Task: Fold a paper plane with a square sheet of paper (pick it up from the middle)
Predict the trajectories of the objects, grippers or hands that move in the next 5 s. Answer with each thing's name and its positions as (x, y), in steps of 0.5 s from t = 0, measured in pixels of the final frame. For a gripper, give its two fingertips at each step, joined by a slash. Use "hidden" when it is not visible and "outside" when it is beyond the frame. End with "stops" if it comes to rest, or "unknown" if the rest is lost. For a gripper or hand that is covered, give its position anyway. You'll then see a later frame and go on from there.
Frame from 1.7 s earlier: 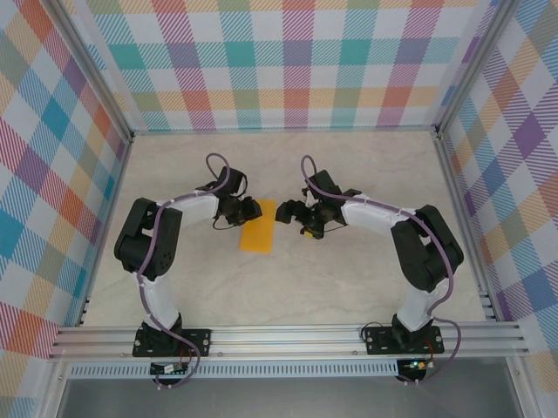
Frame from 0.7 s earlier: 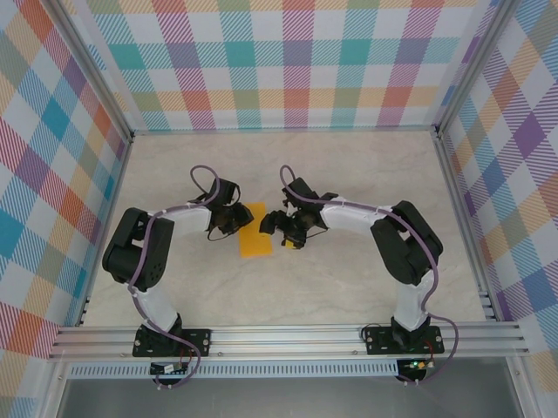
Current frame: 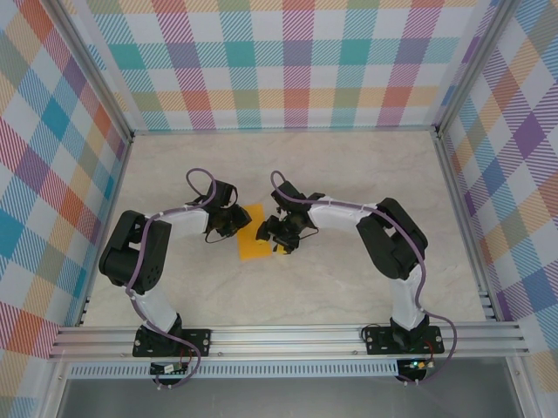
orange folded paper: (252, 232) (252, 232) (254, 232) (255, 233) (289, 236) (281, 229) (276, 229) (276, 229) (276, 229) (277, 232) (278, 235)
robot's left gripper: (241, 226)/(247, 222) (241, 226)/(247, 222) (242, 226)/(247, 222) (246, 228)/(253, 223) (264, 227)/(270, 223) (250, 228)/(257, 224) (248, 230)/(255, 226) (263, 226)/(266, 224) (264, 226)/(266, 225) (266, 227)/(268, 225) (269, 225)/(271, 224)
robot's right gripper: (259, 243)/(273, 250) (259, 246)/(272, 253) (257, 248)/(266, 252) (271, 250)/(271, 250) (297, 260)/(297, 260) (290, 251)/(290, 251) (279, 248)/(279, 248) (276, 247)/(280, 250) (279, 249)/(282, 252) (284, 252)/(284, 252) (286, 255)/(286, 255)

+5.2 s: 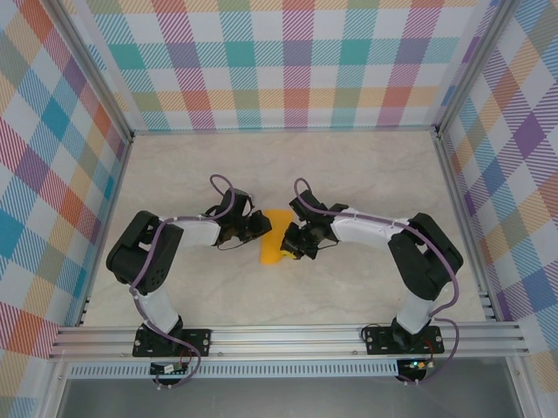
robot's right gripper: (284, 253)/(285, 253) (279, 247)/(279, 247) (276, 242)/(276, 242) stops

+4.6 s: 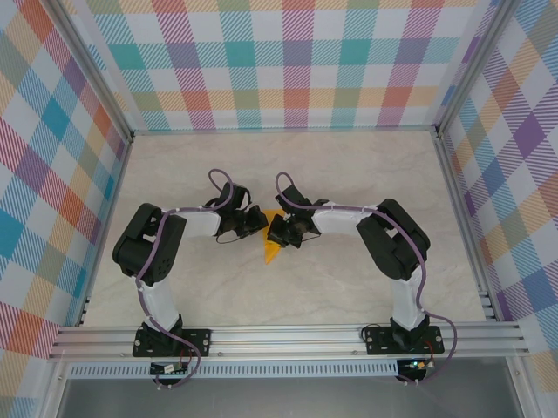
robot's left gripper: (265, 225)/(267, 224) (265, 225)/(267, 224) (266, 225)/(267, 225) (254, 212)/(256, 211) (252, 218)/(254, 217) (261, 221)/(262, 220) (262, 220)/(263, 219) (262, 220)/(263, 219) (263, 220)/(264, 220) (263, 221)/(264, 221) (265, 224)/(266, 224)

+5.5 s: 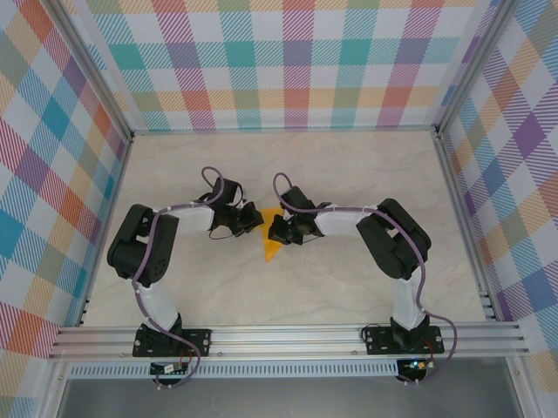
robot's left gripper: (264, 224)/(264, 224) (266, 238)/(266, 238) (265, 241)/(265, 241) (266, 238)/(266, 238) (264, 239)/(265, 239) (264, 239)/(265, 239) (264, 239)/(264, 239) (264, 239)/(264, 239) (264, 239)/(264, 239) (265, 236)/(266, 235) (266, 244)/(267, 244)
robot's right gripper: (271, 238)/(271, 238) (271, 238)/(271, 238) (271, 238)/(271, 238) (271, 239)/(271, 239) (269, 232)/(270, 233) (274, 241)/(275, 241) (272, 248)/(273, 249) stops

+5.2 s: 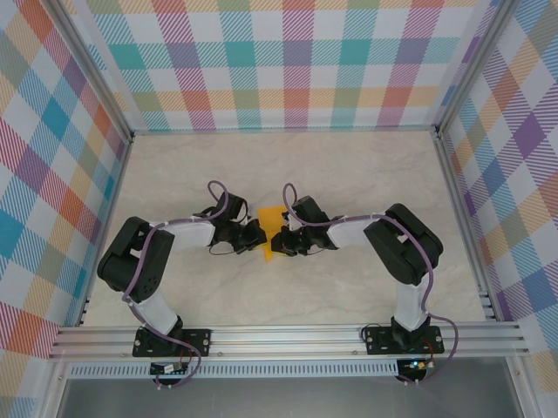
robot's right gripper: (270, 250)/(271, 251) (271, 249)/(272, 249) (274, 243)/(275, 244) (275, 245)/(275, 245) (276, 244)/(276, 244) (279, 240)/(280, 240) (281, 238)/(282, 238) (284, 234)/(285, 234) (288, 228)/(288, 228) (284, 224)/(284, 224) (277, 238)/(278, 238)

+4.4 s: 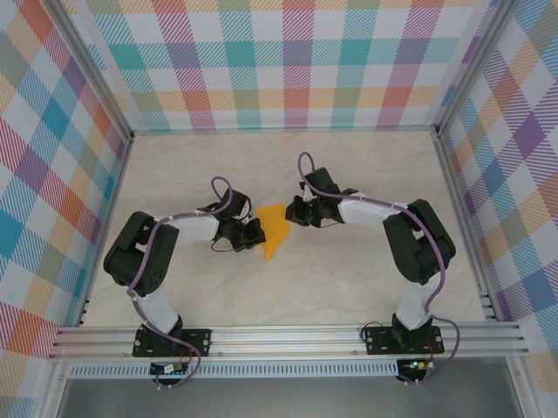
robot's left gripper: (264, 242)/(264, 242) (264, 242)/(264, 242) (264, 237)/(265, 237) (273, 245)/(273, 244) (272, 250)/(272, 250) (273, 248)/(273, 247) (277, 250)/(277, 250) (274, 252)/(274, 252) (272, 254)/(273, 254) (270, 257)/(270, 257) (269, 258)/(270, 258)
robot's right gripper: (286, 219)/(287, 219) (277, 236)/(277, 236) stops

